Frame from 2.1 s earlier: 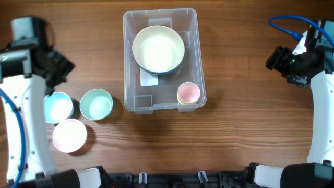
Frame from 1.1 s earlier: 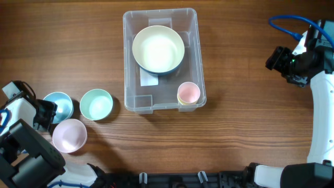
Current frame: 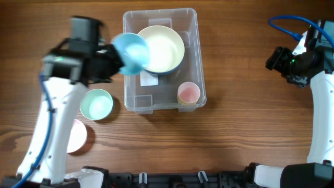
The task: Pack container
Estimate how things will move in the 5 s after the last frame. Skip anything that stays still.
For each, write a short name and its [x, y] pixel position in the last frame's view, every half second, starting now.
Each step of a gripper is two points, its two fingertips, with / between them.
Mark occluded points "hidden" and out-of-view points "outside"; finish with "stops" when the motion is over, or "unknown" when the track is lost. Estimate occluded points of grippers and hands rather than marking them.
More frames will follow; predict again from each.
small blue bowl: [130, 53] [163, 78] [150, 89] stops
small green bowl: [96, 104] hidden [96, 104] [96, 104] [98, 100] [99, 95] [101, 90] [110, 74] [137, 69] [156, 84] [154, 88]
robot's left gripper: [121, 65]/[121, 65] [146, 85]/[146, 85] [142, 89]/[148, 88] [93, 76]/[107, 68] [78, 105]/[92, 95] [78, 112]/[92, 102] [91, 101]/[91, 101] [77, 73]/[77, 73] [130, 75]/[130, 75] [143, 88]/[143, 88] [138, 87]/[143, 86]

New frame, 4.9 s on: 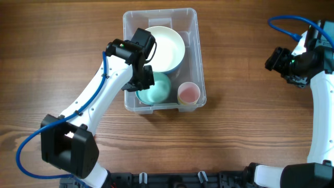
small pale pink bowl: hidden [69, 136] [69, 136] [70, 136] [71, 131] [73, 113] [123, 89] [137, 85] [148, 89] stops
robot's left gripper: [138, 87]/[144, 87] [125, 83]/[126, 82] [56, 112]/[64, 104] [78, 128]/[86, 118] [87, 125]/[87, 124] [84, 93]/[84, 93] [145, 75]/[145, 75] [153, 75]/[153, 75] [148, 77]/[157, 75] [113, 60]/[129, 53] [80, 60]/[104, 44]
robot's right gripper: [267, 63]/[287, 74] [267, 63]/[287, 74] [267, 63]/[286, 74] [266, 63]/[286, 74] [266, 63]/[286, 74] [266, 63]/[286, 74] [266, 63]/[286, 74] [266, 63]/[286, 74] [266, 63]/[286, 74] [251, 50]/[273, 57] [231, 35]/[259, 38]

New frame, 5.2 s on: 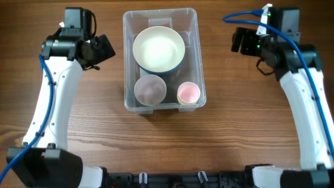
robot's left gripper: [81, 63]/[107, 51] [87, 90]/[116, 83] [78, 110]/[107, 104] [79, 122]/[108, 115] [79, 122]/[108, 115] [79, 122]/[108, 115] [79, 122]/[108, 115] [79, 122]/[108, 115] [73, 127]/[100, 117] [80, 97]/[110, 98] [83, 99]/[112, 100]
robot's right gripper: [236, 37]/[265, 41] [253, 76]/[284, 84] [252, 90]/[280, 99] [250, 89]/[279, 97] [236, 100]/[265, 95] [233, 95]/[263, 89] [229, 99]/[256, 94] stops

